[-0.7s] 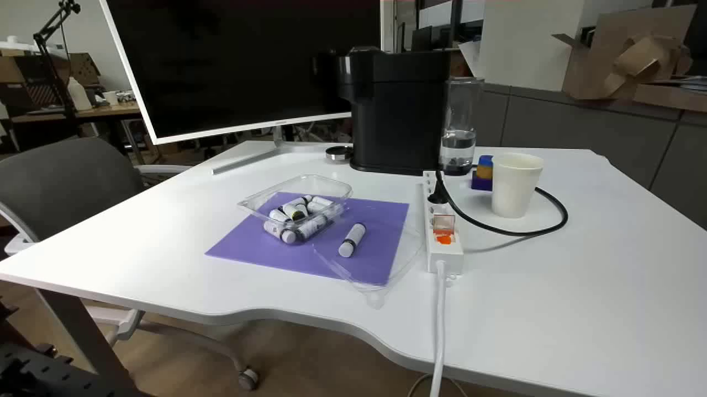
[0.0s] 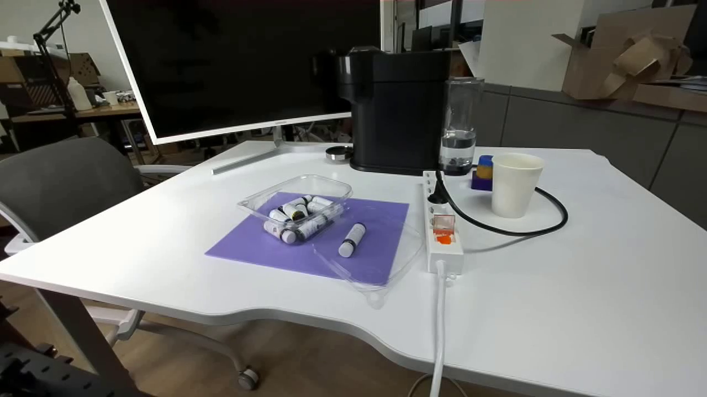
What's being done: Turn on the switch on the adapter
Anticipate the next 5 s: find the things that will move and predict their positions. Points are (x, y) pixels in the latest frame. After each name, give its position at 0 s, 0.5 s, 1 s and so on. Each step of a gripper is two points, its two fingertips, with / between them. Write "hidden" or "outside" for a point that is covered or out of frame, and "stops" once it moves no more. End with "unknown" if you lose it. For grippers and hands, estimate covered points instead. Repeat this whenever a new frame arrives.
black Robotiq gripper: outside outside outside (345, 94)/(402, 86) (393, 132)/(415, 130) (421, 161)/(426, 161) (428, 174)/(433, 174) (441, 210)/(447, 210) (448, 230)/(454, 230) (447, 235)/(453, 235) (444, 238)/(449, 238)

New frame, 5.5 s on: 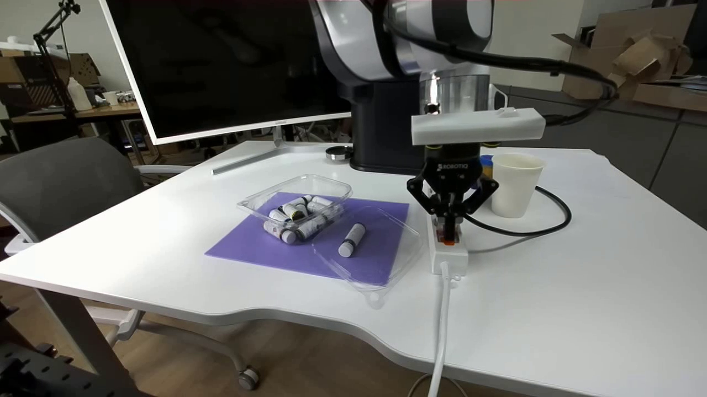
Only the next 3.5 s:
white power strip with orange switch: (445, 226) (452, 230) (458, 233) (454, 231) (448, 228) stops
black Robotiq gripper: (446, 240)/(452, 240) (456, 246)/(461, 246) (461, 249)/(467, 249) (456, 245)/(461, 245) (443, 220)/(448, 220) (430, 173)/(448, 172) (419, 135)/(477, 125) (411, 118)/(498, 98)

